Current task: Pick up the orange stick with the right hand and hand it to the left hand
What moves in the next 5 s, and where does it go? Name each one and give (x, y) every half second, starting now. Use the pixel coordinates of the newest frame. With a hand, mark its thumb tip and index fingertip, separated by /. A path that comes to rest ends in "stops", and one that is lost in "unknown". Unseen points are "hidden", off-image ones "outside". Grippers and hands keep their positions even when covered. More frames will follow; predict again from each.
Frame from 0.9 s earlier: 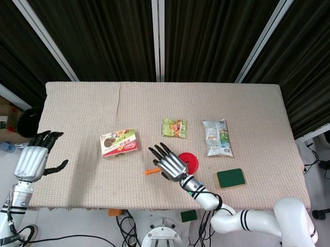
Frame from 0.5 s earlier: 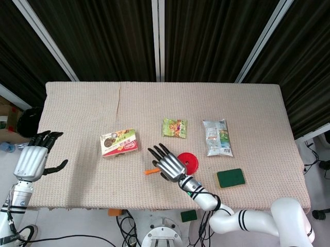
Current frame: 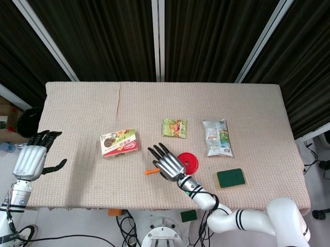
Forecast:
orange stick: (154, 171) (154, 171) (155, 167) (165, 144) (177, 129) (177, 130) (173, 133) (168, 135) (166, 136) stops
left robot hand: (67, 160)/(62, 133) (67, 160)/(62, 133) (67, 160)/(63, 133) (80, 158)/(83, 132) (115, 153)/(121, 131) (139, 149)/(144, 131) (153, 145)/(156, 130) (155, 141)/(157, 131) (156, 142)/(158, 133) (155, 141)/(157, 135) (156, 142)/(157, 136)
right robot hand: (160, 172)/(157, 167) (160, 171)/(158, 168) (161, 169)/(160, 165) (171, 146)/(170, 142) (184, 132)/(183, 128) (183, 133)/(182, 129) (179, 136)/(178, 131) (174, 137)/(173, 133) (171, 138)/(170, 134) (170, 139)/(169, 135) (168, 139)/(167, 135)

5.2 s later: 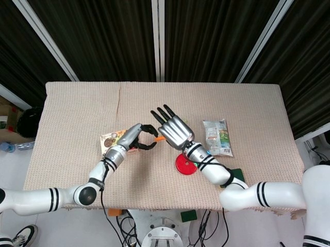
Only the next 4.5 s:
orange stick: (164, 137) (163, 138) (163, 138) (163, 138) (164, 139) (164, 139) (164, 139) (163, 138) (158, 137) (152, 136)
left robot hand: (156, 143)/(157, 136) (156, 143)/(156, 137) (155, 143)/(156, 137) (156, 143)/(157, 137) (156, 143)/(157, 138) (156, 143)/(157, 139) (156, 143)/(156, 139) (154, 142)/(154, 139) (150, 140)/(149, 137) (146, 138)/(145, 135)
right robot hand: (168, 139)/(167, 135) (167, 140)/(166, 136) (168, 140)/(167, 136) (167, 140)/(166, 136) (166, 140)/(165, 136) (166, 140)/(166, 136) (167, 140)/(166, 136) (170, 139)/(169, 135) (176, 135)/(175, 131) (181, 132)/(180, 128)

